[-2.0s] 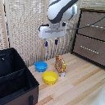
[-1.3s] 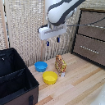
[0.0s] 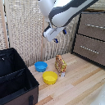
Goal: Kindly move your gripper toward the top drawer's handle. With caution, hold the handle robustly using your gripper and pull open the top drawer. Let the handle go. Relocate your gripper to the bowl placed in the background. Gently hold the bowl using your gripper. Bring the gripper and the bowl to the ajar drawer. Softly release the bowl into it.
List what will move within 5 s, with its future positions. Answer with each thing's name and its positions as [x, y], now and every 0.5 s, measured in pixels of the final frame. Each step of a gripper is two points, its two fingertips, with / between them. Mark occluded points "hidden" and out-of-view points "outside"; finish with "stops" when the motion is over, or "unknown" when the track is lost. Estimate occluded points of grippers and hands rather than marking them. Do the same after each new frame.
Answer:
brown fabric drawer with metal handle: [93, 25] [93, 25] [93, 25] [93, 25] [93, 25] [93, 25] [93, 25] [93, 26] [92, 26] [90, 28] [88, 30]
gripper: [64, 34]/[57, 41] [67, 32]/[61, 41] [72, 29]/[67, 38] [78, 28]/[73, 38] [88, 26]/[82, 35] [97, 25]/[92, 34] [101, 25]/[95, 34] [101, 26]/[97, 33] [100, 27]/[99, 28] [93, 29]/[92, 31] [86, 33]/[85, 34]

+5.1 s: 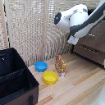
gripper: [85, 33]/[84, 35] [83, 32]/[80, 40] [75, 34]/[72, 44] [74, 39]/[70, 48] [70, 43]/[65, 51] [63, 46]/[57, 52] [58, 45]/[53, 51] [57, 46]/[50, 51] [53, 51]/[45, 54] [49, 52]/[42, 54] [46, 58]/[38, 61]

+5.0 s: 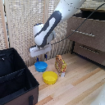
blue bowl: [41, 67] [41, 67] [41, 67] [40, 66] [39, 66] [38, 59] [41, 47] [46, 36] [53, 25] [62, 19] [72, 14]
gripper: [46, 58]/[38, 61] [46, 61]/[39, 64] [49, 65]/[41, 68] [48, 65]/[42, 68] [45, 65]/[44, 66] [43, 58]/[43, 58] [46, 45]/[46, 45] [52, 34]/[52, 34] [58, 21]/[58, 21] [68, 11]/[67, 11] [80, 7]/[80, 7]

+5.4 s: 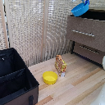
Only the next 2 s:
gripper: [87, 5]/[87, 5] [95, 1]/[95, 1] [101, 4]/[99, 5] [103, 2]/[95, 6] [98, 1]/[86, 7]

